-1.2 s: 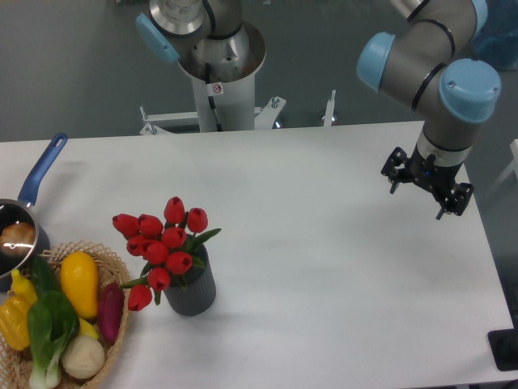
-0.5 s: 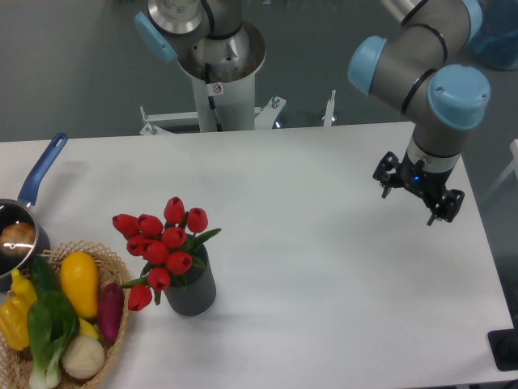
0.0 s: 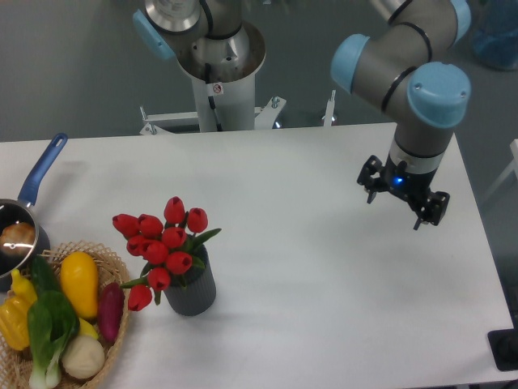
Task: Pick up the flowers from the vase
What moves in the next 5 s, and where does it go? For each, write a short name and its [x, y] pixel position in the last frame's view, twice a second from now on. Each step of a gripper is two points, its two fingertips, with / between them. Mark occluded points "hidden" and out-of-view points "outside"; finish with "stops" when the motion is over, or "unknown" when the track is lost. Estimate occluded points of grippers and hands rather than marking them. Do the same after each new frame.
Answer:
red tulip bouquet: [164, 253] [164, 253] [164, 253] [164, 253] [163, 253] [163, 253] [157, 252] [149, 250] [152, 245] [168, 234] [189, 221]
dark gray ribbed vase: [188, 276] [188, 276] [188, 276] [188, 276] [188, 276] [188, 276] [184, 271] [180, 266] [183, 262] [187, 260] [188, 260]
gripper: [418, 225]/[376, 199] [350, 224]/[310, 199] [270, 237]/[235, 205] [242, 251]/[208, 214] [216, 260]/[184, 220] [200, 260]/[169, 218] [169, 248]/[160, 234] [166, 243]/[163, 239] [175, 239]/[171, 234] [186, 224]/[182, 220] [194, 213]/[189, 209]

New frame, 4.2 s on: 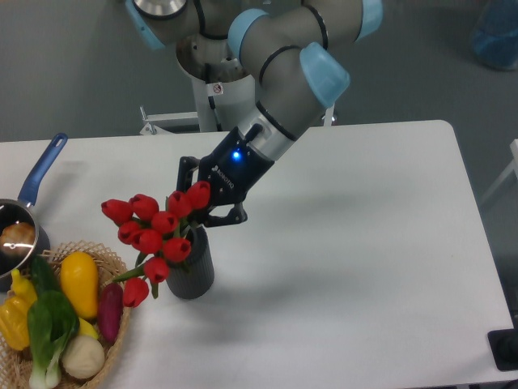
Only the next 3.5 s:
red tulip bouquet: [157, 241] [178, 228] [198, 215] [224, 199] [253, 187] [327, 184] [370, 204] [397, 228]
gripper: [180, 232]/[176, 228] [187, 220]/[183, 215] [205, 208]/[200, 203] [231, 193]/[225, 188] [250, 183]/[244, 178] [315, 175]/[311, 172] [383, 198]/[382, 198] [414, 209]/[411, 208]

